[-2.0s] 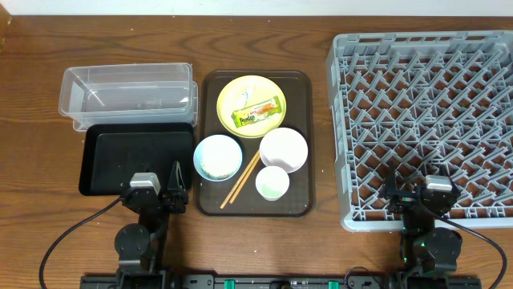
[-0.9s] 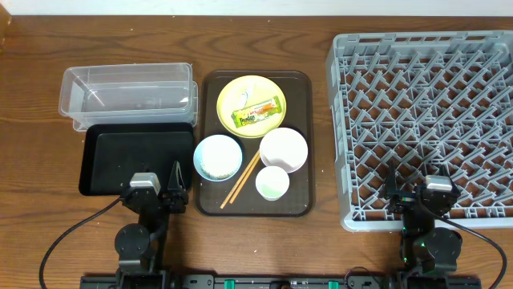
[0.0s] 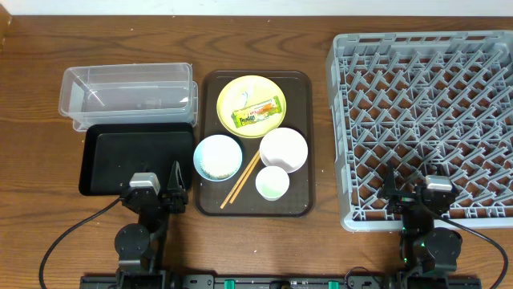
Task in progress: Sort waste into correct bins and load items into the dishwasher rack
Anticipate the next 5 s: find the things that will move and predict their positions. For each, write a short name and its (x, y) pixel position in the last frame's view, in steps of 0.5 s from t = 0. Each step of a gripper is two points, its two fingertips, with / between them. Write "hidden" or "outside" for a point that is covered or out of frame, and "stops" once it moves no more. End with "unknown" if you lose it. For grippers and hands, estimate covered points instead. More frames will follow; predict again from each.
robot's left gripper: (151, 164)/(177, 164) (157, 173)/(182, 171) (157, 169)/(183, 166) (158, 177)/(197, 170) (161, 167)/(200, 160) (185, 97)/(224, 101) (226, 100)/(258, 112) (232, 115)/(254, 124) (236, 112)/(258, 121) (233, 103)/(257, 113) (239, 114)/(248, 118)
robot's right gripper: (391, 162)/(437, 166) (393, 160)/(439, 165) (390, 150)/(436, 154) (383, 150)/(427, 153) (379, 147)/(422, 149) stops

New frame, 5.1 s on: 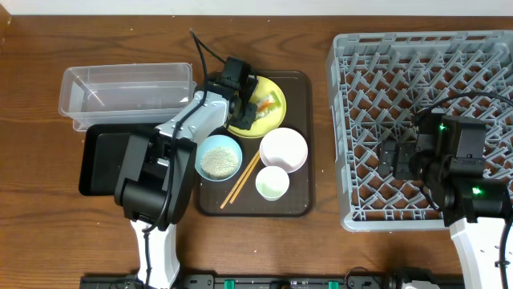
green snack wrapper: (258, 108) (222, 95) (187, 82) (151, 69) (157, 104) stops
crumpled white tissue: hidden hidden hidden (245, 94) (245, 94) (245, 94) hidden hidden (239, 71) (178, 64) hidden
robot's left gripper: (240, 117)/(246, 119) (238, 108)/(239, 109) (172, 84)/(173, 84) (143, 91)/(152, 83) (151, 88)/(165, 73) (209, 78)/(233, 79) (233, 82)/(257, 88) (242, 98)/(250, 100) (238, 91)/(242, 92) (161, 84)/(163, 83) (145, 101)/(159, 87)

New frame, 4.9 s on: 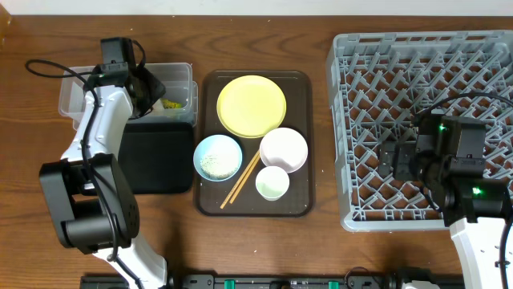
light blue bowl: (218, 157) (218, 157) (218, 157) (218, 157) (218, 157) (218, 157) (213, 155) (191, 153) (155, 149) (151, 142) (147, 135)
white rice: (218, 162) (218, 162) (218, 162) (218, 162) (218, 162) (218, 162) (214, 160) (192, 156) (155, 153) (149, 157) (142, 160)
robot's left gripper: (147, 100)/(157, 90) (137, 105)/(159, 85) (176, 135)/(209, 120) (212, 142)/(241, 136) (231, 153)/(248, 151) (241, 160)/(243, 160) (240, 153)/(241, 153) (213, 145)/(214, 144) (167, 133)/(167, 132) (151, 129)/(151, 129) (136, 116)/(136, 115)

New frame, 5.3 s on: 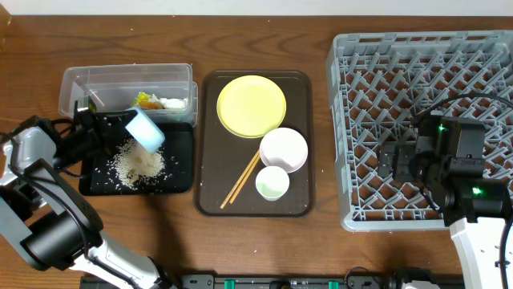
light blue bowl: (145, 131) (143, 130) (141, 129) (141, 129) (151, 137) (180, 143) (209, 146) (220, 150) stops
robot's left gripper: (135, 113)/(135, 112) (133, 113)/(133, 112) (133, 114)/(133, 113) (132, 112)/(131, 112) (139, 121)/(139, 121) (192, 132)/(193, 131) (238, 148)/(239, 149) (240, 157)/(245, 159) (235, 157)/(249, 161) (214, 143)/(236, 145) (229, 153)/(252, 153)
robot's right gripper: (378, 150)/(422, 152) (378, 150)/(422, 152) (378, 150)/(422, 152) (378, 150)/(422, 152) (378, 150)/(422, 152) (378, 150)/(422, 152) (378, 149)/(422, 152) (378, 149)/(422, 152) (378, 149)/(422, 152) (373, 146)/(414, 147) (365, 144)/(405, 143)

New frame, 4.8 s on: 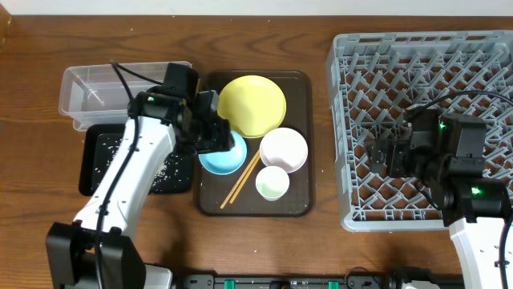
pale green cup: (273, 183) (273, 183) (266, 181) (263, 171) (263, 152) (268, 118) (273, 122) (271, 124) (270, 126) (273, 126) (293, 120)
robot's left gripper: (212, 146)/(236, 144) (243, 175)/(265, 179) (248, 182)/(257, 183) (255, 185)/(255, 186) (236, 140)/(237, 139) (259, 123)/(259, 123) (263, 128)/(263, 128) (264, 129)/(264, 129) (264, 130)/(264, 130) (262, 127)/(265, 123) (240, 144)/(249, 140)
robot's right gripper: (366, 143)/(406, 143) (365, 144)/(405, 143) (365, 145)/(405, 144) (365, 145)/(405, 144) (356, 136)/(393, 133) (301, 145)/(317, 129) (282, 142)/(287, 113) (277, 143)/(279, 116) (277, 137)/(279, 117) (275, 142)/(279, 125) (298, 128)/(307, 117)

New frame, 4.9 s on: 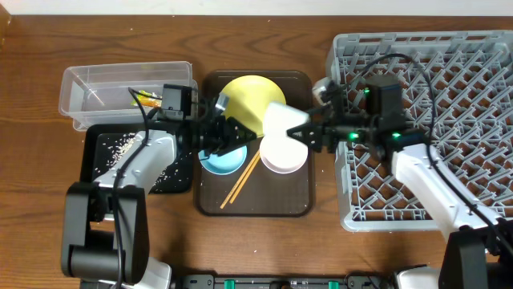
pale green cup: (285, 121) (325, 115) (366, 120) (390, 130) (402, 144) (413, 158) (416, 167) (414, 173) (412, 180) stops
robot's left gripper: (248, 141)/(256, 136) (217, 141)/(231, 139) (203, 147)/(218, 146) (203, 148)/(218, 146) (202, 148)/(217, 146) (201, 149)/(216, 147) (201, 149)/(216, 148) (201, 150)/(216, 148) (200, 151)/(217, 148) (199, 151)/(218, 148) (197, 153)/(216, 151)
robot's right gripper: (289, 131)/(297, 118) (325, 125)/(339, 118) (374, 125)/(397, 124) (382, 127)/(406, 127) (386, 138)/(410, 142) (406, 155)/(431, 163) (414, 166)/(440, 176) (412, 169)/(436, 179) (403, 172)/(427, 182) (404, 142)/(439, 152) (337, 104)/(368, 103)

